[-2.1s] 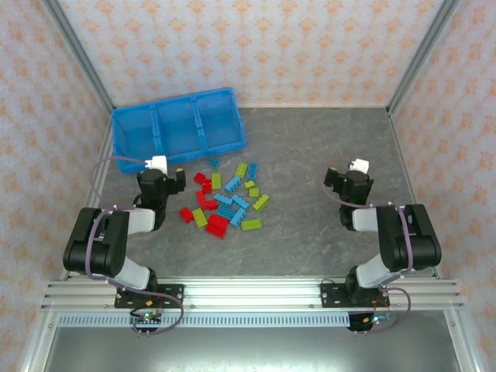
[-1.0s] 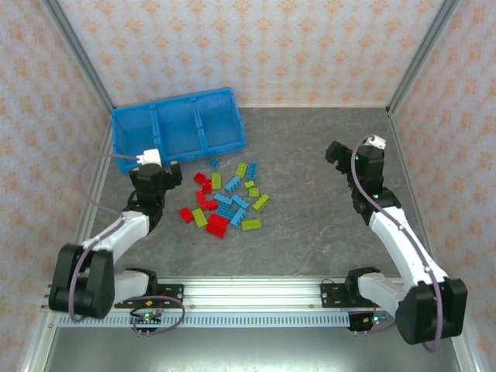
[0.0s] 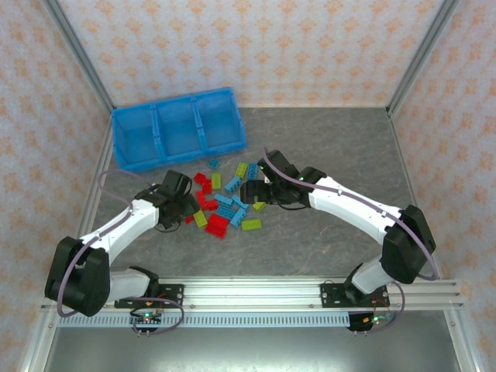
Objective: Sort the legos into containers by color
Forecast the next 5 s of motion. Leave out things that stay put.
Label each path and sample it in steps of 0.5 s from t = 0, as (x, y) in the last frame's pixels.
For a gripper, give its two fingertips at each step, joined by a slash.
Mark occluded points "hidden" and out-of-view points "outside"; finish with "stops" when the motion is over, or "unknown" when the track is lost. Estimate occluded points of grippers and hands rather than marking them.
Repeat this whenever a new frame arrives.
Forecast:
small red brick: (186, 215) (186, 215) hidden hidden (142, 138) stops
long green brick: (261, 202) (261, 202) (261, 202) (261, 202) (261, 202) (261, 202) hidden hidden hidden (217, 136) hidden
robot's left gripper: (174, 218)/(192, 208) (182, 215)/(190, 210) (152, 156)/(158, 152) (127, 132)/(136, 125) (147, 138)/(160, 128) (191, 181)/(208, 181) (183, 180)/(209, 182) (173, 181)/(202, 181) (170, 182)/(199, 181) (176, 183)/(205, 183) (205, 157)/(226, 158)
robot's right gripper: (246, 196)/(271, 195) (245, 196)/(270, 197) (246, 196)/(271, 196) (252, 194)/(278, 195) (260, 190)/(288, 193) (257, 201)/(278, 204) (269, 202)/(272, 202) (239, 137)/(243, 136) (217, 124)/(222, 123) (225, 131)/(237, 129) (264, 175)/(285, 173)

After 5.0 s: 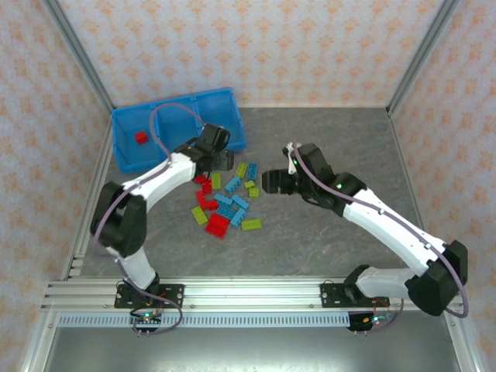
robot's left gripper: (206, 156)/(226, 158) (207, 165)/(223, 167) (212, 165)/(220, 166) (203, 142)/(211, 143) (178, 128)/(189, 126) (181, 133)/(197, 131) (196, 185)/(213, 189) (179, 185)/(207, 189) (153, 188)/(183, 183) (126, 197)/(152, 182) (125, 200)/(151, 184)
robot's right gripper: (266, 178)/(287, 176) (272, 185)/(299, 183) (270, 184)/(297, 182) (269, 182)/(296, 181) (270, 180)/(298, 180) (267, 178)/(295, 180) (243, 167)/(262, 169) (251, 174)/(257, 175) (207, 152)/(214, 150) (181, 141)/(187, 139) (175, 139)/(188, 134)

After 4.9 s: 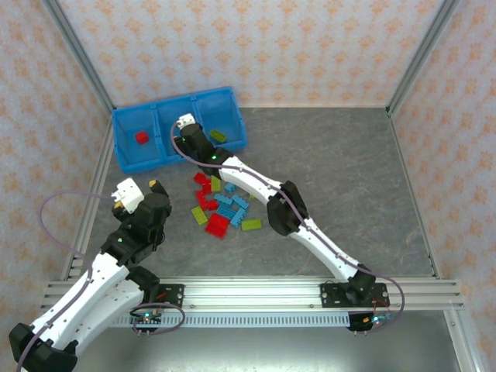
small red brick: (200, 178) (200, 178) hidden hidden hidden hidden hidden hidden hidden (151, 147) hidden
robot's left gripper: (124, 200)/(150, 184) (139, 195)/(166, 184) (181, 178)/(203, 168) (194, 178)/(210, 168) (191, 182)/(203, 174) (189, 175)/(206, 166) (194, 173)/(202, 169) (182, 157)/(190, 153) (127, 131)/(134, 125) (129, 136)/(142, 122) (179, 156)/(201, 158)
robot's right gripper: (175, 139)/(188, 133) (194, 148)/(212, 141) (243, 198)/(264, 192) (246, 197)/(268, 191) (246, 196)/(268, 191) (246, 196)/(268, 191) (246, 197)/(268, 192) (244, 195)/(266, 190) (244, 195)/(266, 190) (251, 192)/(276, 189) (243, 170)/(265, 173)

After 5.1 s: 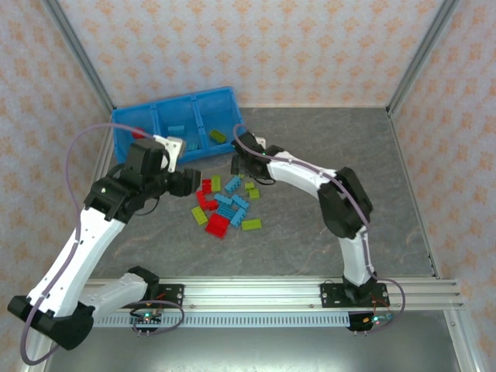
long green brick: (241, 170) hidden hidden (219, 117) (218, 117) stops
long red brick: (201, 200) (201, 200) (201, 200) (201, 200) (201, 200) (201, 200) (201, 200) (199, 198) (188, 190) hidden (138, 146)
robot's left gripper: (175, 169)/(196, 174) (184, 185)/(207, 198) (196, 190)/(215, 210) (168, 177)/(197, 190) (157, 175)/(188, 186) (156, 188)/(186, 182) (183, 205)/(204, 197) (193, 202)/(204, 199) (173, 174)/(178, 171) (124, 123)/(128, 119) (129, 138)/(138, 128)
robot's right gripper: (239, 167)/(260, 169) (239, 170)/(251, 170) (253, 170)/(260, 170) (225, 124)/(231, 123) (208, 123)/(221, 120) (227, 126)/(245, 122) (249, 194)/(267, 192) (250, 193)/(269, 192) (247, 194)/(266, 193) (247, 192)/(266, 190) (253, 189)/(274, 188)

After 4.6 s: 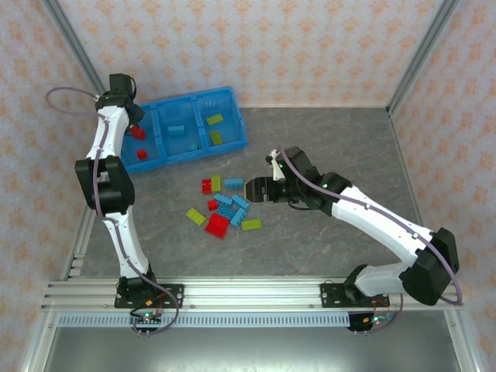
long red brick: (133, 126) (139, 150) hidden (139, 150) stops
long blue brick: (233, 184) (233, 184) (233, 184) (233, 184) hidden hidden hidden hidden hidden (188, 144) (188, 144)
small green brick: hidden hidden (253, 194) (257, 207) stops
robot's left gripper: (123, 126)/(131, 119) (134, 138)/(143, 128) (162, 168)/(184, 168) (159, 185)/(186, 190) (148, 184)/(181, 189) (130, 184)/(165, 186) (130, 183)/(164, 184) (127, 183)/(162, 184) (135, 183)/(169, 183) (149, 188)/(181, 189) (154, 190)/(183, 187)
robot's right gripper: (248, 191)/(267, 190) (253, 189)/(275, 189) (227, 176)/(250, 175) (226, 183)/(241, 182) (226, 171)/(240, 170) (183, 129)/(196, 125) (169, 139)/(181, 134) (166, 143)/(184, 137) (181, 134)/(203, 128) (209, 178)/(225, 176) (212, 186)/(226, 184)

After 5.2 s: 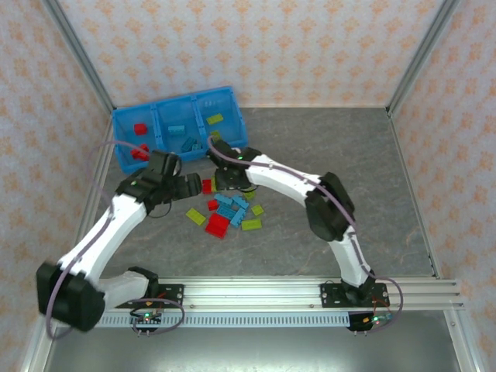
small red brick: (206, 186) (206, 186) (206, 186) (200, 189) hidden (143, 134) (145, 136) (149, 138) stops
robot's left gripper: (169, 190)/(195, 184) (192, 184)/(211, 180) (196, 186)/(209, 183) (199, 188)/(205, 187) (162, 150)/(167, 147) (126, 123)/(132, 118) (138, 131)/(147, 123) (163, 184)/(181, 182) (156, 199)/(185, 198) (174, 196)/(199, 201) (163, 195)/(190, 196)
robot's right gripper: (223, 183)/(237, 182) (245, 177)/(261, 177) (245, 176)/(261, 177) (245, 176)/(261, 177) (230, 180)/(245, 179) (231, 180)/(247, 179) (225, 177)/(242, 176) (208, 172)/(228, 172) (218, 185)/(230, 184) (228, 163)/(235, 163) (217, 113)/(226, 113)

